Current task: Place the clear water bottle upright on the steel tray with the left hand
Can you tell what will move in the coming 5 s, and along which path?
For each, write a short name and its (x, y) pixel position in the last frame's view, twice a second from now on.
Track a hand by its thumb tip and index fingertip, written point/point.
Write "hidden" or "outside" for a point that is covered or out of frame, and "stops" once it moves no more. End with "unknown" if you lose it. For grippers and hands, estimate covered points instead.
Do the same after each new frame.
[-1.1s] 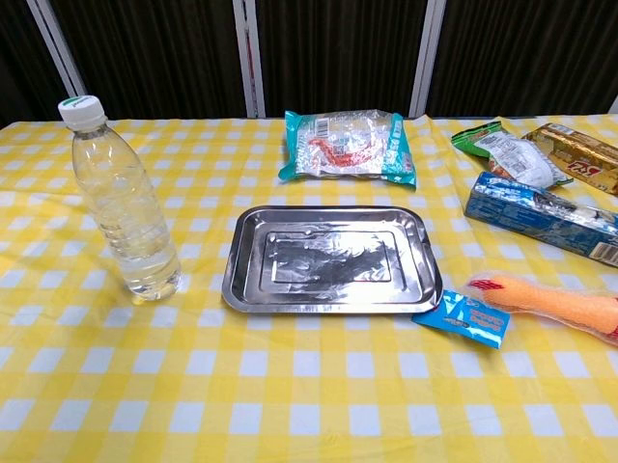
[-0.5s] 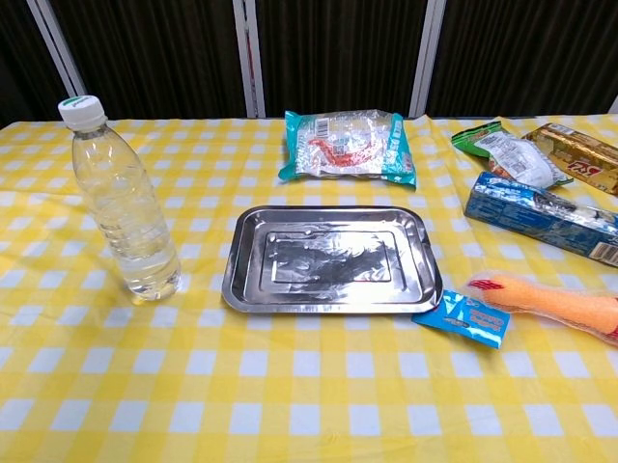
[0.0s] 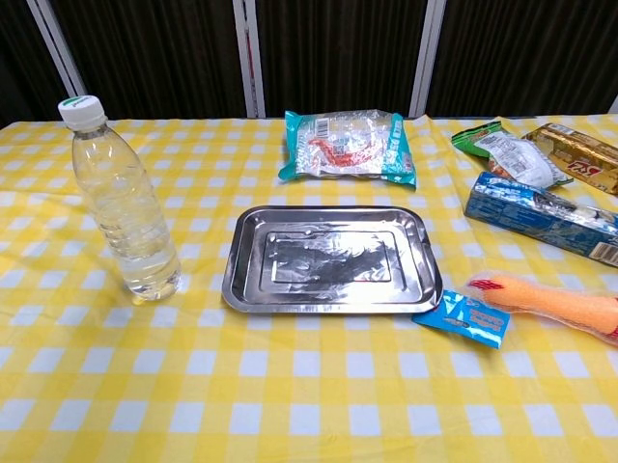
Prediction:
clear water bottle: (124, 205) (124, 205) (124, 205) (124, 205) (113, 196) (110, 122) (124, 23) (125, 92) (212, 145) (266, 141) (111, 117)
left robot hand: outside (14, 241)/(31, 162) (92, 250)/(105, 178) (136, 248)/(147, 193) (135, 229)/(144, 190) (131, 140)/(141, 117) (136, 17)/(149, 14) (143, 107)/(156, 76) (236, 177)/(243, 150) (291, 173)/(293, 144) (126, 140)/(132, 108)

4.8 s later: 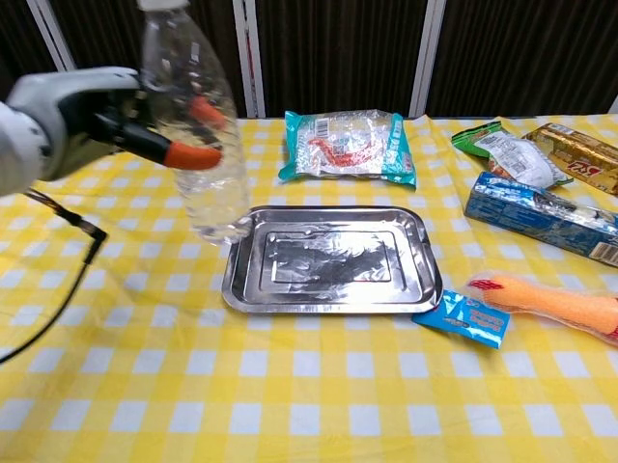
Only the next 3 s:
clear water bottle: (194, 124) (12, 110) (188, 133) (280, 159) (313, 184) (313, 190) (313, 190)
left robot hand: (220, 156)/(224, 124) (13, 120)/(22, 90) (207, 162)/(209, 133) (303, 190)/(295, 162) (335, 216)/(323, 185) (301, 226)/(290, 139) (169, 193)/(169, 95)

